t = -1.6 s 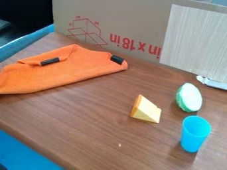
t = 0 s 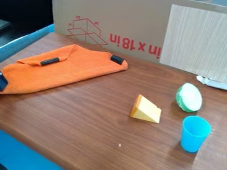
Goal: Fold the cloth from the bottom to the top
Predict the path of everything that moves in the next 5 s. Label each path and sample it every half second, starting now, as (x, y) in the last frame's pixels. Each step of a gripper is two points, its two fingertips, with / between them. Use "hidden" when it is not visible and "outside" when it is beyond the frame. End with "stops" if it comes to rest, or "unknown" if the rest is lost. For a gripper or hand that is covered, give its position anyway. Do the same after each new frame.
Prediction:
orange cloth: (59, 70) (57, 70) (56, 70) (54, 67) (57, 64) (63, 60) (72, 61) (76, 61) stops
black robot gripper: (2, 91)/(0, 87) (1, 89)/(0, 87) (1, 88)/(0, 87) outside (22, 42)/(18, 40) (59, 37)/(55, 36) (89, 50)/(85, 48) (96, 51)/(89, 51) (92, 41)/(79, 45) (81, 31)/(62, 36) (68, 37)/(45, 39)

